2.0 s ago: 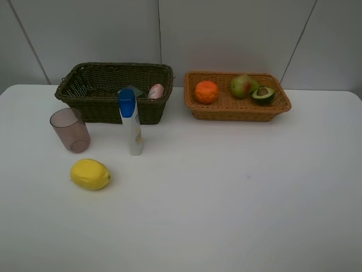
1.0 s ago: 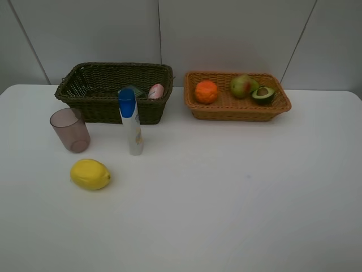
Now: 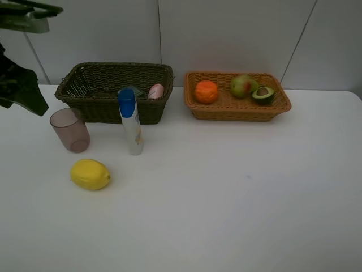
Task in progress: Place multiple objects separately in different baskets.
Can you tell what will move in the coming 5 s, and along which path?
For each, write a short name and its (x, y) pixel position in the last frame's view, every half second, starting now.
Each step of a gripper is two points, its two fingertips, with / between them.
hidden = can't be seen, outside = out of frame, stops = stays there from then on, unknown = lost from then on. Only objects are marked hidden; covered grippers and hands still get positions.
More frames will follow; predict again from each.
translucent pink cup: (70, 130) (70, 130) (70, 130) (70, 130) (71, 131) (71, 130) (72, 129) (70, 127) (65, 119) (63, 95) (73, 79)
black robot gripper: (44, 114)/(9, 107) (73, 122)/(45, 112) (85, 131)/(61, 119) (88, 134)/(67, 123) (84, 134)/(70, 124) (83, 132)/(73, 126) (83, 132)/(76, 128) (81, 130)/(74, 126) (77, 121)/(70, 118) (76, 96)/(69, 93) (86, 80)/(79, 77)

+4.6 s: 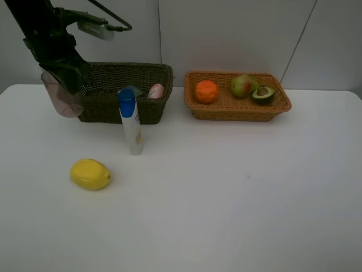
translucent pink cup: (62, 92) (75, 77) (87, 63) (94, 56) (95, 59) (97, 63) (95, 81) (94, 96) stops
black robot gripper: (76, 93)/(69, 90) (87, 79)/(81, 75) (99, 64)/(92, 61) (105, 57)/(99, 55) (106, 61)/(99, 58) (106, 64)/(100, 62) (111, 71)/(99, 65) (115, 77)/(98, 68) (115, 75)/(97, 65) (123, 59)/(99, 51) (137, 40)/(104, 34)

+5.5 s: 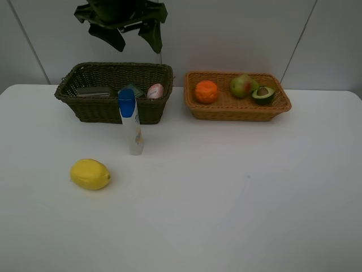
black robot gripper: (158, 53)/(122, 51) (151, 75)/(111, 76) (150, 100)/(113, 95) (148, 106)/(112, 101) (148, 107)/(112, 101) (147, 108)/(111, 102) (145, 113)/(112, 105) (142, 116)/(114, 111) (137, 117)/(120, 114) stops

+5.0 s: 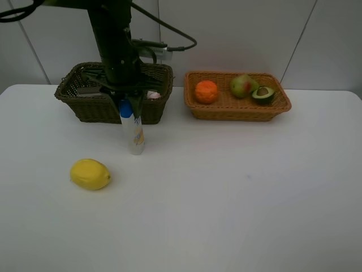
white bottle with blue cap: (132, 122) (138, 110) (144, 98) (151, 82) (146, 59) (127, 52) (117, 55) (110, 60) (108, 67) (109, 68) (112, 69)
black robot gripper: (137, 117)/(120, 114) (143, 103)/(126, 99) (149, 88)/(131, 84) (155, 70)/(138, 65) (151, 46)/(134, 41) (133, 41)/(118, 33) (124, 46)/(110, 38) (117, 54)/(105, 45) (115, 62)/(103, 52) (116, 62)/(104, 52) (119, 63)/(106, 54)

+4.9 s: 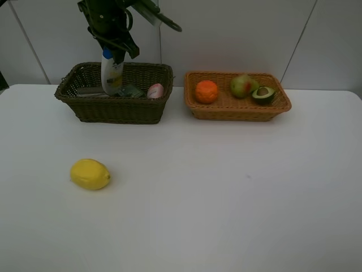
white bottle with blue cap: (112, 69) (119, 71) (139, 80) stops
black robot gripper: (119, 63)/(106, 54) (123, 63)/(106, 52) (127, 64)/(102, 45) (129, 66)/(103, 47) (130, 72)/(104, 54) (139, 56)/(110, 36) (132, 79)/(104, 55) (109, 130)/(86, 101) (85, 177)/(72, 144) (78, 188)/(72, 155) (83, 186)/(77, 155)

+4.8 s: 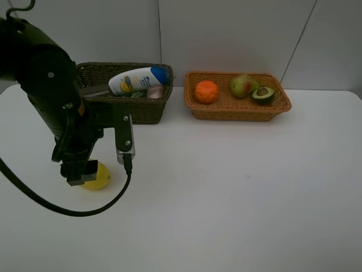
yellow lemon: (90, 174) (90, 174) (90, 174) (90, 174) (91, 176) (91, 176) (88, 182) (88, 181) (91, 171) (93, 161) (95, 150)
black robot gripper: (81, 184)/(75, 152) (86, 191)/(81, 159) (88, 195)/(84, 164) (87, 198)/(84, 167) (87, 202)/(84, 170) (87, 202)/(84, 171) (87, 199)/(85, 175) (87, 199)/(85, 174) (89, 189)/(87, 164) (92, 179)/(89, 154) (94, 169)/(90, 144)

